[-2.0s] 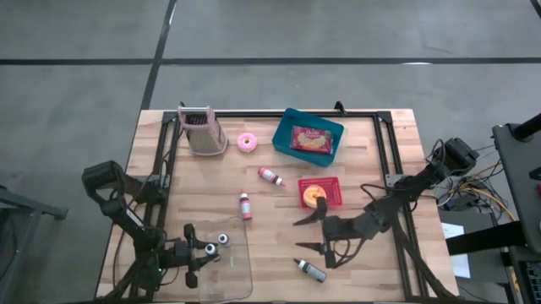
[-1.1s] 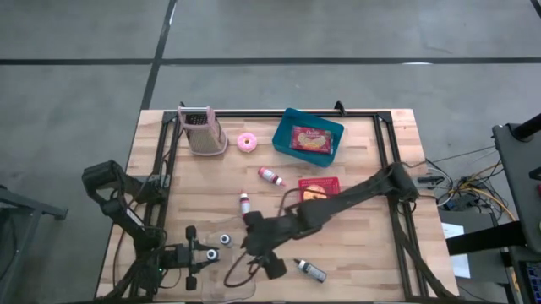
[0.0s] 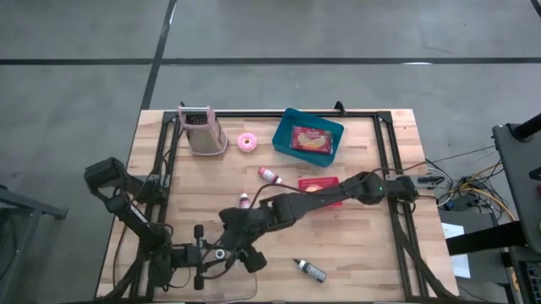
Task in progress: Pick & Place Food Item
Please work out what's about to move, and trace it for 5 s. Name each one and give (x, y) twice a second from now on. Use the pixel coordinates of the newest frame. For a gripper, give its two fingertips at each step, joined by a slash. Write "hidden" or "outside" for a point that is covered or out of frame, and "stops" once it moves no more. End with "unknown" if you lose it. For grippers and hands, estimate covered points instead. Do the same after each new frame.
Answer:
dark bottle with black tip: (221, 254) (227, 253) (230, 252) (231, 252) (233, 252) (235, 254) hidden hidden hidden hidden (243, 257)
robot's left gripper: (227, 250)/(227, 259) (234, 247)/(234, 256) (236, 246)/(237, 255) (237, 245)/(238, 254) (237, 244)/(238, 253) (231, 254)/(230, 267) (221, 253)/(221, 267) stops
robot's right gripper: (228, 260)/(222, 246) (231, 261)/(225, 248) (232, 258)/(227, 247) (231, 255)/(229, 249) (232, 254)/(230, 248) (237, 257)/(234, 252) (242, 257)/(240, 252) (243, 261)/(241, 255) (245, 265)/(239, 250) (245, 258)/(239, 242) (283, 271)/(281, 254)

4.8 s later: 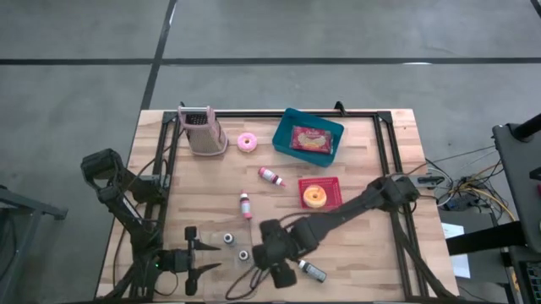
dark bottle with black tip: (311, 270) hidden hidden hidden hidden hidden (295, 260) (277, 251) (255, 249) (248, 241) (248, 234)
robot's left gripper: (221, 250)/(221, 264) (221, 250)/(221, 264) (221, 250)/(221, 263) (221, 250)/(221, 264) (221, 250)/(221, 264) (221, 249)/(221, 262) (220, 247)/(221, 260) (222, 245)/(223, 259) (233, 245)/(233, 260) (241, 229)/(241, 243) (244, 223)/(242, 238)
robot's right gripper: (268, 267)/(264, 250) (297, 276)/(297, 259) (307, 285)/(310, 269) (309, 282)/(313, 267) (308, 280)/(311, 268) (307, 274)/(308, 270) (294, 258)/(295, 254) (273, 249)/(274, 245) (251, 247)/(251, 242) (247, 242)/(247, 237) (247, 233)/(247, 228)

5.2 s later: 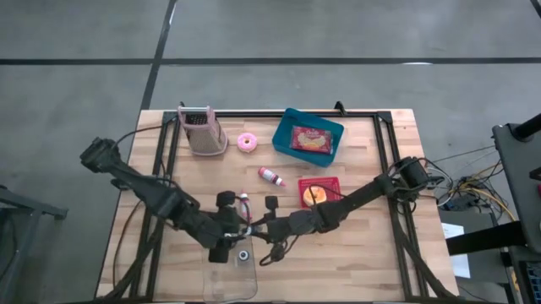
dark bottle with black tip: (248, 231) (247, 231) (247, 228) (246, 227) (246, 226) (243, 222) (234, 220) hidden hidden hidden hidden
robot's left gripper: (247, 222)/(245, 236) (249, 222)/(248, 236) (249, 219)/(249, 231) (249, 218)/(249, 226) (249, 218)/(249, 226) (247, 217)/(246, 224) (238, 211)/(237, 219) (221, 220)/(221, 227) (212, 226)/(212, 233) (213, 233)/(213, 240) (214, 235)/(214, 242)
robot's right gripper: (247, 232)/(246, 227) (247, 232)/(246, 227) (246, 230)/(246, 226) (246, 230)/(245, 225) (245, 230)/(245, 225) (247, 235)/(246, 219) (260, 227)/(261, 209) (284, 222)/(287, 204) stops

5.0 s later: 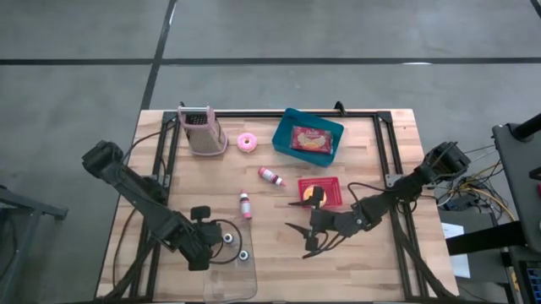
robot's left gripper: (214, 235)/(214, 242) (215, 235)/(215, 242) (216, 230)/(216, 244) (216, 231)/(216, 245) (227, 223)/(227, 238) (242, 197)/(242, 211) (258, 177)/(258, 191) (257, 155)/(258, 167) (254, 155)/(254, 167) (248, 145)/(248, 156) (243, 144)/(244, 153)
robot's right gripper: (285, 222)/(288, 205) (285, 222)/(288, 205) (285, 222)/(288, 205) (285, 222)/(288, 205) (285, 222)/(288, 205) (285, 223)/(288, 205) (288, 222)/(290, 205) (286, 226)/(287, 208) (281, 201)/(280, 185) (281, 175)/(281, 160) (283, 167)/(283, 152)

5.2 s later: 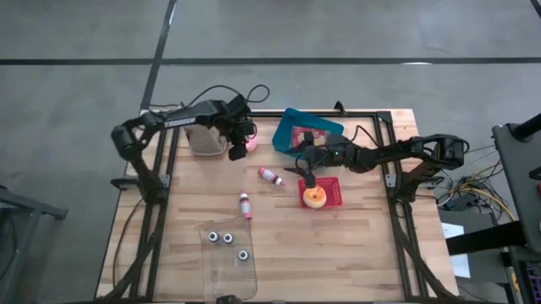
black slotted spatula: (228, 300) (236, 301) (242, 301) hidden (240, 300) (238, 299) stops
robot's left gripper: (245, 143)/(246, 152) (251, 137)/(254, 146) (261, 141)/(265, 148) (268, 147)/(273, 154) (257, 148)/(261, 156) (251, 140)/(255, 149) (245, 144)/(250, 153) (248, 146)/(250, 151) (250, 147)/(250, 147) (252, 143)/(252, 143) (252, 138)/(252, 138)

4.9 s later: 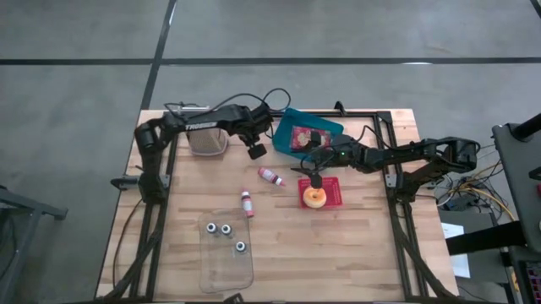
pink frosted donut: hidden hidden hidden (254, 168) (266, 171) (279, 174) (281, 172) (283, 174) (286, 172) stops
robot's left gripper: (252, 138)/(252, 138) (253, 132)/(253, 132) (253, 149)/(253, 149) (245, 177)/(245, 177) (261, 181)/(261, 181) (270, 179)/(270, 179) (274, 178)/(274, 178) (275, 179)/(275, 179) (278, 177)/(278, 177) stops
robot's right gripper: (290, 168)/(291, 153) (290, 167)/(291, 154) (289, 166)/(288, 151) (295, 179)/(290, 164) (295, 179)/(290, 164) (292, 176)/(288, 161) (292, 176)/(288, 162) (292, 176)/(288, 162) (292, 176)/(288, 162) (292, 177)/(288, 164) (280, 176)/(278, 170)

